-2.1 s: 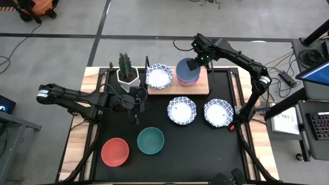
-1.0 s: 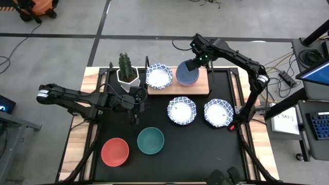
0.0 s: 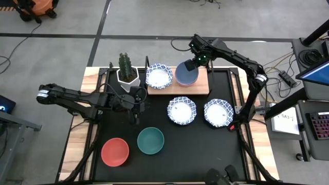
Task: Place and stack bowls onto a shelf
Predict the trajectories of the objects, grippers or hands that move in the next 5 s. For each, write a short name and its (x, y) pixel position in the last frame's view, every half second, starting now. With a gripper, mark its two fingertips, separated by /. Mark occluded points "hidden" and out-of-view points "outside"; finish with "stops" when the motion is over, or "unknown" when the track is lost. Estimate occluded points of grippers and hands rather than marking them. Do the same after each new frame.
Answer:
left gripper: (149, 106)/(149, 104) (149, 106)/(149, 104) (149, 106)/(149, 104) (149, 106)/(149, 104) (149, 106)/(149, 104) (149, 106)/(149, 104) (150, 109)/(150, 107) (152, 115)/(152, 113) (157, 124)/(158, 120) (165, 123)/(168, 119) (170, 118)/(174, 113)
right gripper: (195, 69)/(197, 68) (194, 69)/(197, 67) (192, 69)/(197, 66) (189, 72)/(195, 68) (186, 77)/(191, 72) (180, 87)/(183, 82) (180, 98)/(181, 94) (184, 102)/(185, 100) (188, 101)/(188, 99) (192, 101)/(192, 100) (192, 102)/(192, 100)

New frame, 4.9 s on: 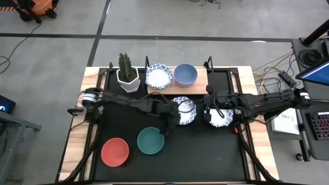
blue-and-white patterned plate: (181, 110) (180, 106) (178, 102) (176, 98) (169, 84) (161, 70) (159, 74) stops
left gripper: (170, 119)/(175, 114) (169, 114)/(173, 110) (168, 109)/(170, 107) (167, 104)/(168, 103) (160, 91)/(161, 89) (154, 78)/(155, 76) (153, 81)/(156, 78) (152, 83)/(157, 79) (157, 92)/(160, 87) (149, 113)/(151, 108) (148, 112)/(150, 108)
right gripper: (192, 102)/(192, 100) (192, 102)/(192, 100) (192, 102)/(192, 100) (192, 102)/(192, 100) (192, 102)/(192, 100) (192, 102)/(192, 100) (192, 102)/(192, 100) (192, 102)/(192, 100) (192, 102)/(192, 100) (189, 106)/(189, 104) (192, 109)/(193, 106)

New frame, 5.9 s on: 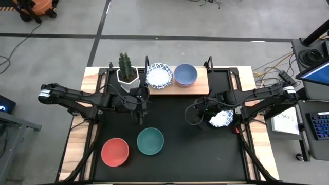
teal bowl: (151, 141) (151, 141) (151, 141) (151, 141) (155, 138) (161, 134) (167, 126) (174, 103) (182, 80) (185, 71) (185, 71)
left gripper: (147, 111)/(149, 107) (145, 117)/(148, 114) (144, 124)/(148, 121) (142, 133)/(148, 134) (146, 132)/(151, 133) (151, 128)/(154, 129) (157, 121)/(159, 121) (165, 100)/(167, 100) (173, 79)/(175, 78) (176, 71)/(179, 70) (175, 72)/(180, 70)
right gripper: (198, 113)/(199, 108) (198, 114)/(198, 109) (197, 116)/(198, 110) (193, 121)/(192, 115) (193, 122)/(192, 116) (196, 121)/(194, 116) (198, 121)/(195, 116) (200, 119)/(199, 114) (203, 116)/(202, 111) (203, 115)/(203, 110) (202, 113)/(202, 108)

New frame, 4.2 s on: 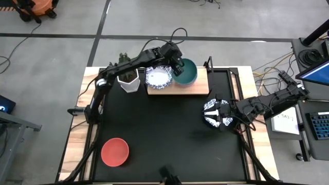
left gripper: (176, 70)/(178, 70) (176, 72)/(179, 70) (175, 73)/(180, 70) (166, 85)/(169, 80) (156, 96)/(157, 90) (144, 96)/(143, 89) (136, 92)/(134, 86) (136, 93)/(134, 86) (139, 94)/(137, 88) (141, 95)/(139, 89) (142, 95)/(140, 89)
right gripper: (204, 116)/(203, 110) (203, 114)/(203, 109) (202, 113)/(202, 107) (195, 98)/(195, 92) (187, 83)/(187, 77) (187, 73)/(189, 67) (188, 71)/(192, 66) (187, 70)/(191, 65) (185, 68)/(188, 64) stops

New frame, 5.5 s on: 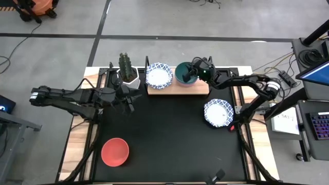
blue-and-white patterned plate: (218, 113) (218, 113) (218, 113) (218, 113) (218, 113) (218, 113) (212, 115) (192, 112) (169, 87) (162, 69) (159, 71)
left gripper: (142, 95)/(140, 89) (142, 95)/(140, 89) (143, 97)/(142, 92) (145, 104)/(144, 98) (148, 110)/(146, 105) (150, 117)/(149, 112) (150, 117)/(149, 112) (150, 116)/(150, 111) (148, 113)/(148, 108) (142, 107)/(142, 101) (142, 106)/(141, 100)
right gripper: (185, 70)/(187, 65) (184, 77)/(184, 72) (189, 78)/(190, 74) (195, 91)/(196, 87) (200, 103)/(203, 100) (206, 116)/(209, 113) (204, 117)/(206, 115) (191, 114)/(193, 112) (171, 96)/(171, 94) (162, 79)/(163, 77) (160, 80)/(161, 77)

